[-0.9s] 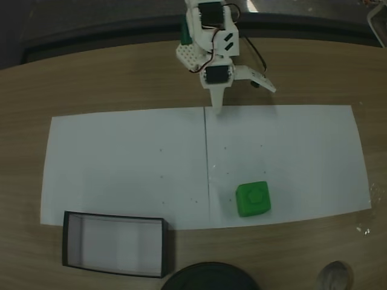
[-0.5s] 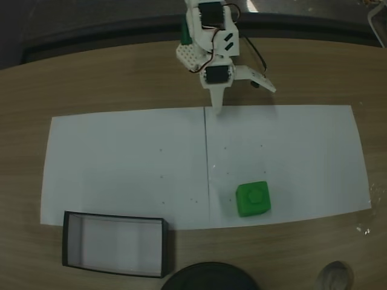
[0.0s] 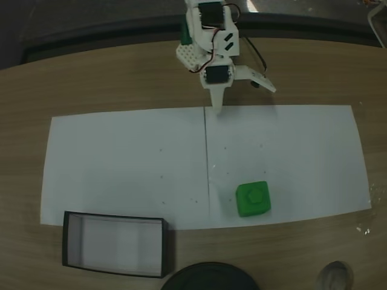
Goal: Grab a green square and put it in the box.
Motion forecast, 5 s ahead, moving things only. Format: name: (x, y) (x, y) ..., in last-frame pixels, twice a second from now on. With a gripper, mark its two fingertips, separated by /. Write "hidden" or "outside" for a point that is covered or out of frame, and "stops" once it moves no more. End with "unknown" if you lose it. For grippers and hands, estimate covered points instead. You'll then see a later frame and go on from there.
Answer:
green block: (253, 199) (253, 199) (253, 199) (253, 199) (253, 199) (252, 198) (219, 196) (92, 193) (115, 234) (128, 245) (128, 245)
white robot gripper: (217, 114)/(216, 111) (224, 127)/(219, 121) (237, 122)/(226, 115) (242, 159)/(239, 149) (268, 201)/(256, 176) (262, 205)/(252, 181) (222, 207)/(219, 187) (86, 216)/(98, 195) (111, 250)/(119, 225) (116, 241)/(126, 216) (150, 153)/(141, 140)

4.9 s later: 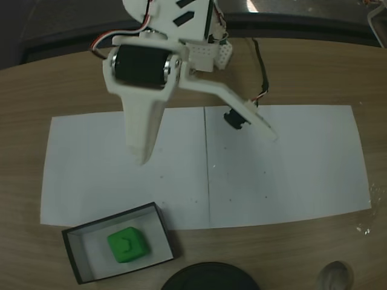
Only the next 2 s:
white robot gripper: (141, 164)/(135, 152) (186, 105)/(166, 95) (230, 47)/(197, 39) (227, 108)/(226, 104) (223, 126)/(221, 122)

